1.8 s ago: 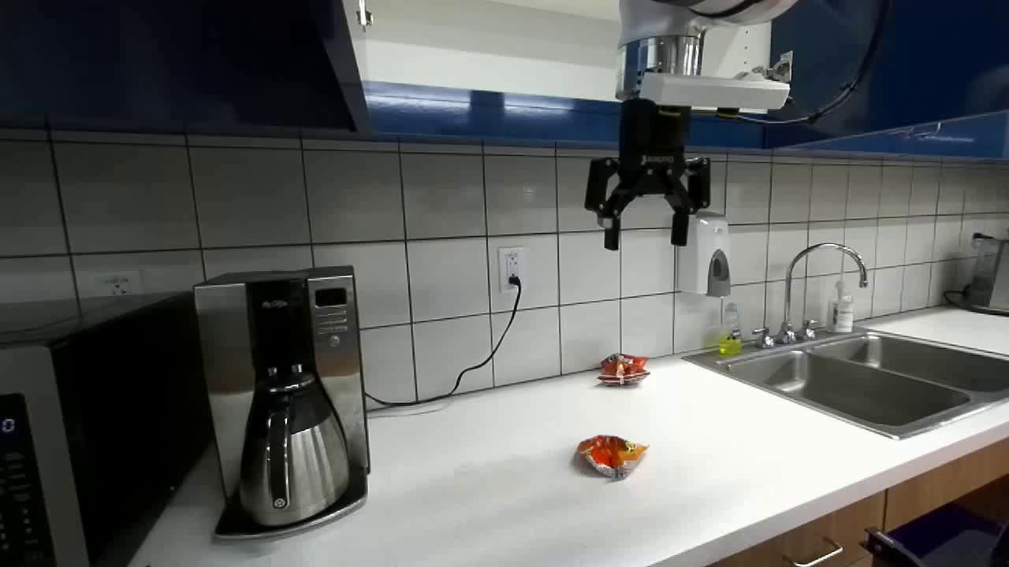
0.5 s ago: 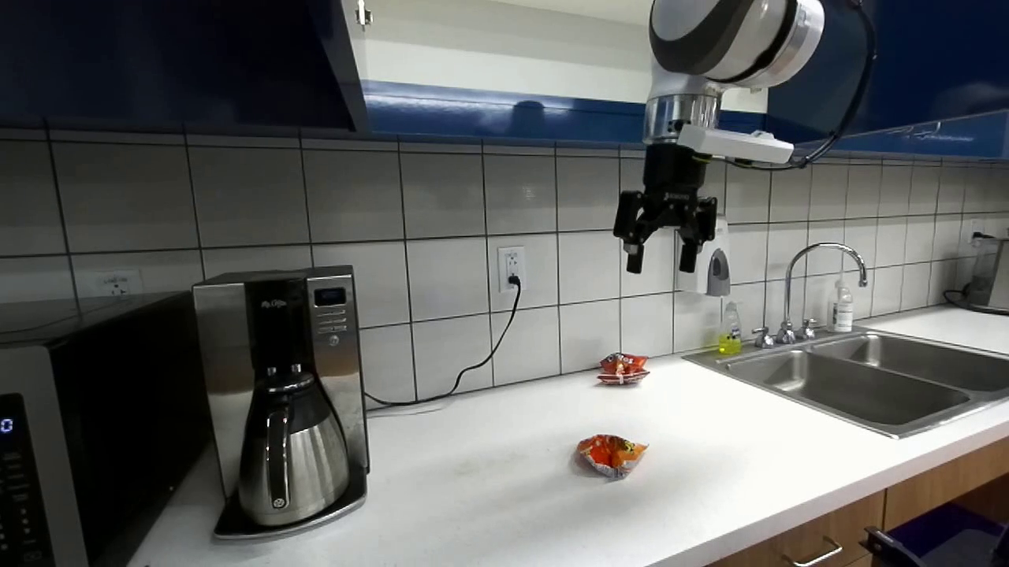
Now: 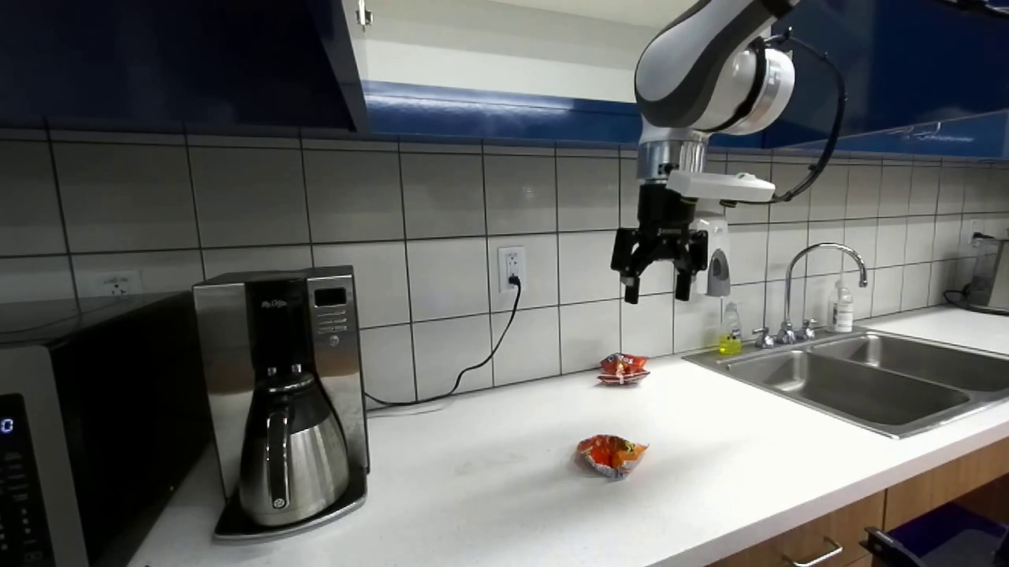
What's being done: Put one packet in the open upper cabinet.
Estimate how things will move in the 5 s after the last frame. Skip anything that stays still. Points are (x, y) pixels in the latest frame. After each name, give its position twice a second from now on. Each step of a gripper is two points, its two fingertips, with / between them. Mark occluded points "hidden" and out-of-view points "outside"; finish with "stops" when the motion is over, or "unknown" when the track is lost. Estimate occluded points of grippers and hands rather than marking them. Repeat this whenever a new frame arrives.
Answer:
gripper: (679, 299)/(635, 303) (665, 334)/(623, 341) (659, 381)/(618, 390) (661, 404)/(620, 413) (654, 411)/(614, 421) (653, 413)/(613, 424) (644, 421)/(609, 434) (639, 425)/(608, 439) (634, 425)/(606, 440) (628, 427)/(605, 443) (623, 430)/(602, 446)

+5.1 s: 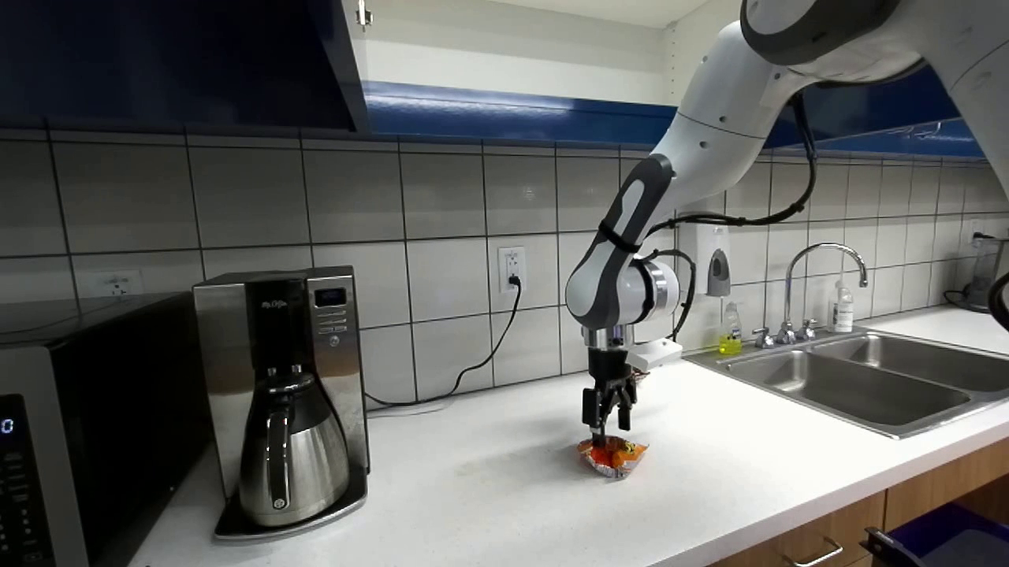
orange snack packet: (612, 455) (612, 455) (612, 455) (612, 455) (613, 455) (612, 450) (612, 449) (606, 435) (605, 425) (624, 410) (643, 362)
gripper: (622, 430)/(602, 447) (621, 431)/(602, 449) (624, 432)/(607, 451) (625, 432)/(608, 451) (622, 444)/(613, 455) (615, 446)/(615, 447) (615, 445)/(614, 445) (609, 430)/(608, 430) (607, 422)/(606, 422) (628, 411)/(628, 411) (648, 357)/(647, 357)

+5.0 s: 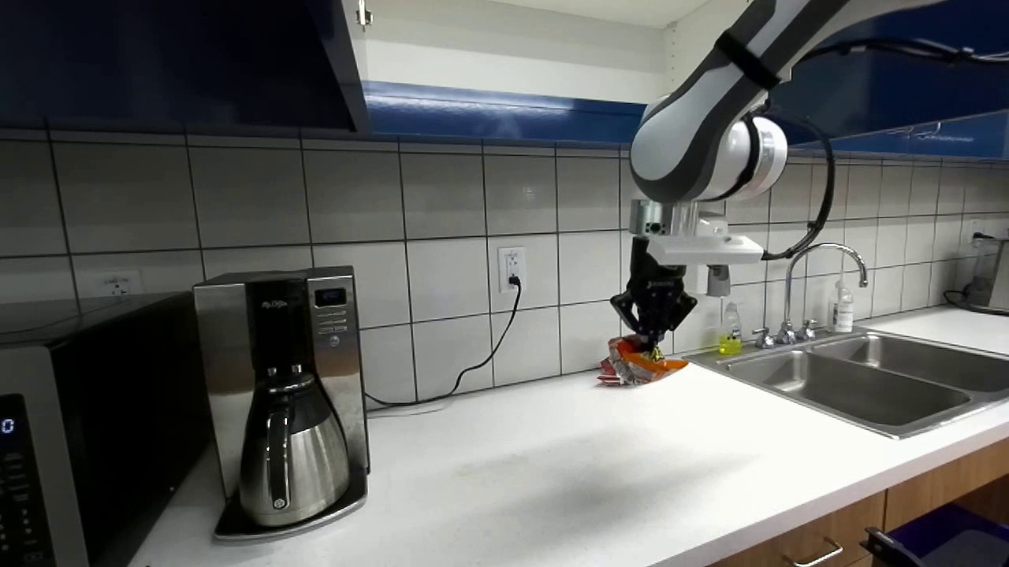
orange snack packet: (643, 362) (658, 253) (667, 129) (658, 50) (640, 22) (621, 33) (604, 55) (588, 71) (571, 86) (566, 90) (561, 91)
gripper: (648, 357)/(647, 357) (664, 249)/(663, 249) (671, 125)/(670, 125) (664, 44)/(663, 43) (645, 15)/(644, 15) (625, 33)/(624, 33) (610, 57)/(609, 57) (593, 74)/(593, 74) (575, 86)/(575, 86) (569, 93)/(566, 93) (581, 89)/(553, 85)

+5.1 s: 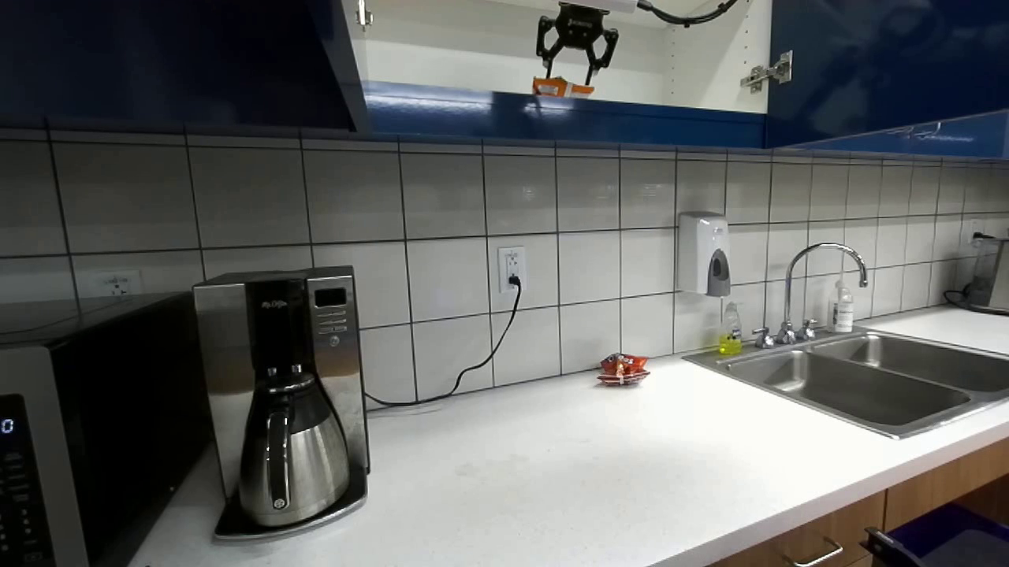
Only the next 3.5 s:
gripper: (584, 87)/(550, 82) (591, 77)/(547, 69) (594, 60)/(548, 53) (613, 49)/(565, 43) (651, 56)/(599, 52) (689, 115)/(634, 112) (724, 183)/(668, 185) unknown

